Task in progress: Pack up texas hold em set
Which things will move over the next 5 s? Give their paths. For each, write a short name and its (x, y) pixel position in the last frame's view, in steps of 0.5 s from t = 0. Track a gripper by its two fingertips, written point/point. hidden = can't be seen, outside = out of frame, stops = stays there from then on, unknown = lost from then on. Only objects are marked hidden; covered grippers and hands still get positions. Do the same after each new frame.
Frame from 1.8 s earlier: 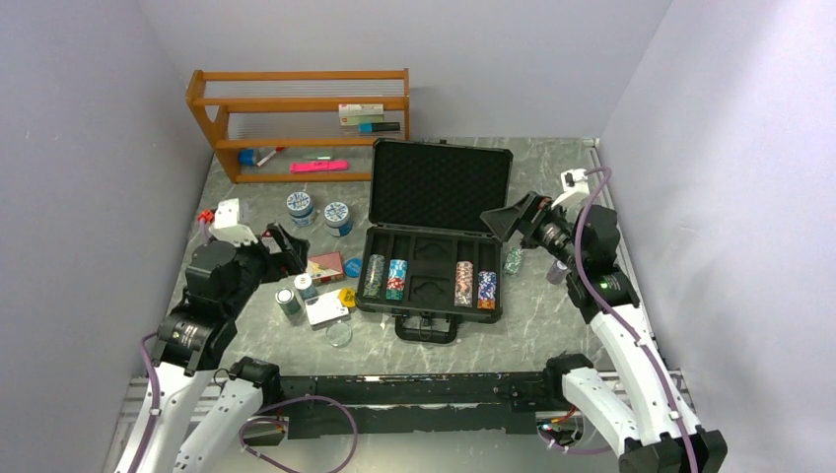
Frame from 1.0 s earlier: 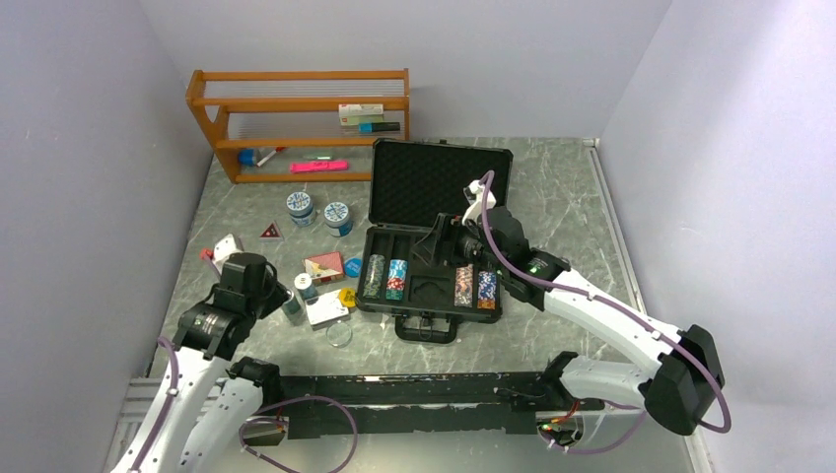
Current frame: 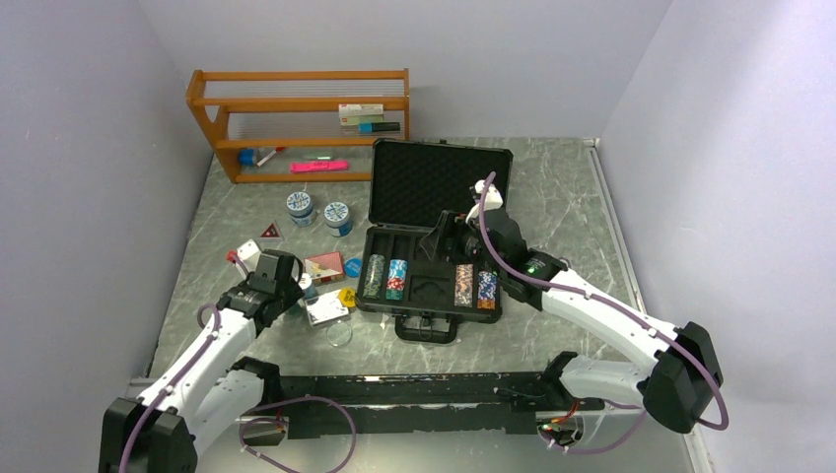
green poker chip stack: (289, 303) (306, 283) (329, 258) (346, 257) (364, 257) (370, 256) (372, 254) (385, 242) hidden hidden hidden
robot's left gripper: (277, 302)/(292, 291) (265, 286)/(277, 276) (318, 251)/(331, 250) (360, 243)/(366, 247) (362, 248)/(368, 250) (361, 245)/(370, 249) (283, 214)/(318, 207) stops
robot's right gripper: (422, 241)/(449, 241) (422, 243)/(448, 241) (398, 255)/(418, 234) (362, 274)/(367, 232) (365, 275)/(367, 244) (363, 267)/(366, 250) (369, 266)/(377, 254) (381, 238)/(396, 239) (377, 230)/(392, 233) (375, 238)/(390, 241) (371, 243)/(386, 246)

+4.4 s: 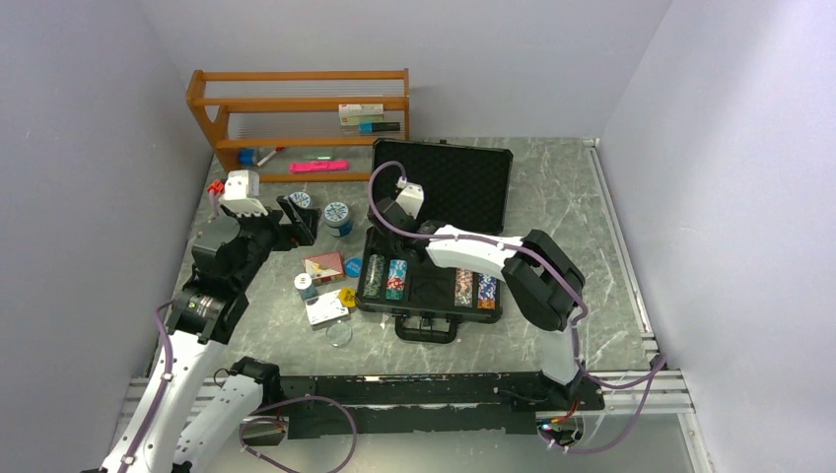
light blue poker chip stack: (306, 286) (306, 286) (306, 286) (306, 286) (306, 286) (306, 286) (306, 286) (328, 276) (352, 266) (371, 265) (371, 266)
robot's left gripper: (282, 210)/(318, 209) (282, 211)/(318, 209) (281, 211)/(316, 209) (279, 211)/(315, 209) (265, 231)/(301, 217) (278, 286)/(310, 271) (296, 286)/(313, 278) (295, 269)/(309, 263) (346, 258)/(357, 259) (365, 260)/(371, 263) (368, 262)/(374, 264)
robot's right gripper: (375, 237)/(389, 240) (371, 243)/(386, 245) (372, 245)/(388, 247) (370, 240)/(389, 242) (377, 235)/(395, 235) (394, 252)/(413, 252) (397, 249)/(416, 250) (392, 258)/(408, 255) (362, 260)/(379, 238) (366, 282)/(379, 254) (370, 282)/(376, 267)

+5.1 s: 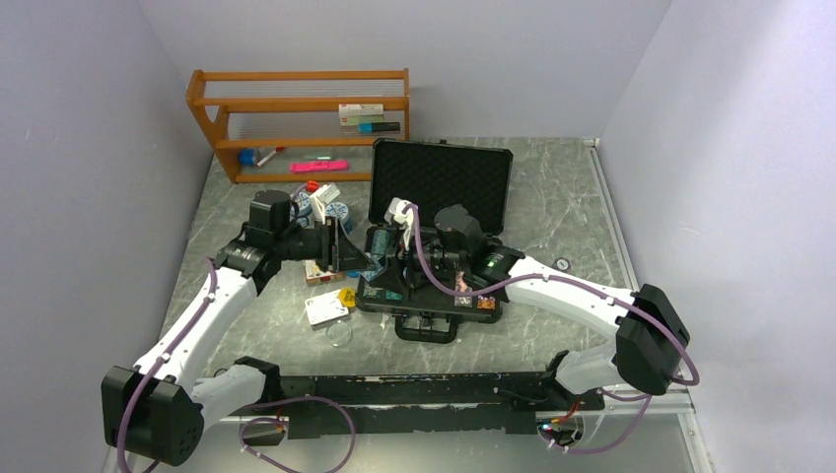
light blue poker chip stack: (371, 267) (372, 264) (376, 263) (387, 237) (401, 225) (406, 241) (403, 246) stops
robot's left gripper: (369, 263)/(374, 265) (372, 262)/(377, 263) (368, 256)/(378, 261) (318, 211)/(348, 220) (308, 214)/(340, 221) stops
robot's right gripper: (369, 283)/(376, 265) (368, 281)/(374, 263) (368, 277)/(374, 263) (384, 250)/(396, 241) (396, 223)/(412, 225) (400, 234)/(415, 238) (396, 240)/(410, 244) (395, 241)/(409, 245) (391, 245)/(406, 249) (387, 241)/(409, 246) (396, 240)/(406, 242)

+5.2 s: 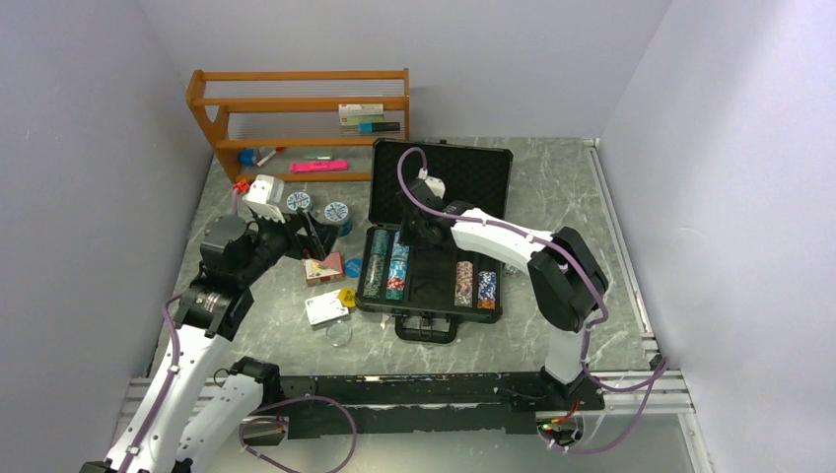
robot's left gripper: (307, 217)/(340, 225) (298, 219)/(332, 222) (289, 266)/(323, 252) (299, 278)/(323, 251) (313, 283)/(328, 252) (315, 286)/(324, 254) (303, 287)/(308, 254) (307, 284)/(313, 256) (314, 282)/(321, 254) (313, 279)/(319, 255) (311, 270)/(317, 244)
robot's right gripper: (399, 242)/(406, 243) (405, 220)/(420, 222) (423, 240)/(444, 242) (439, 243)/(460, 246) (451, 240)/(471, 244) (456, 241)/(476, 244) stops

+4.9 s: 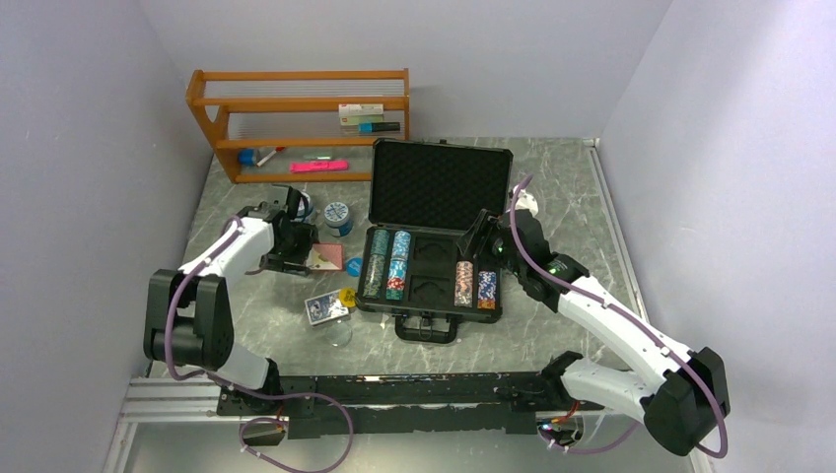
red card deck: (324, 257) (336, 248) (363, 221) (413, 234) (440, 243) stops
robot's left gripper: (310, 270)/(316, 245) (321, 260)/(328, 234) (347, 233)/(357, 207) (402, 249)/(416, 226) (424, 251)/(437, 229) (420, 253)/(432, 230) (421, 254)/(434, 231) (414, 245)/(433, 213) (348, 227)/(376, 203) (289, 210)/(325, 200) (301, 219)/(336, 211)
robot's right gripper: (460, 240)/(479, 246) (462, 240)/(481, 246) (466, 238)/(485, 245) (469, 237)/(489, 244) (475, 236)/(495, 243) (478, 236)/(498, 243) (478, 236)/(499, 243) (478, 239)/(499, 246) (445, 233)/(477, 235) (409, 231)/(434, 228) (416, 235)/(438, 230)

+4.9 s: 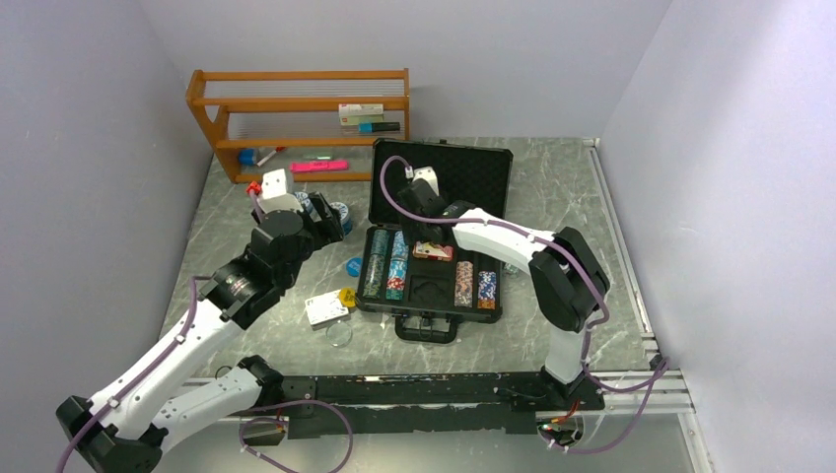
robot's right gripper: (412, 234)/(437, 229) (416, 237)/(434, 233) (420, 231)/(441, 227) (421, 230)/(444, 229) (420, 231)/(439, 230) (437, 238)/(455, 237) (437, 241)/(451, 242) (433, 234)/(452, 233) (413, 237)/(434, 226) (414, 247)/(432, 235) (415, 243)/(434, 234)

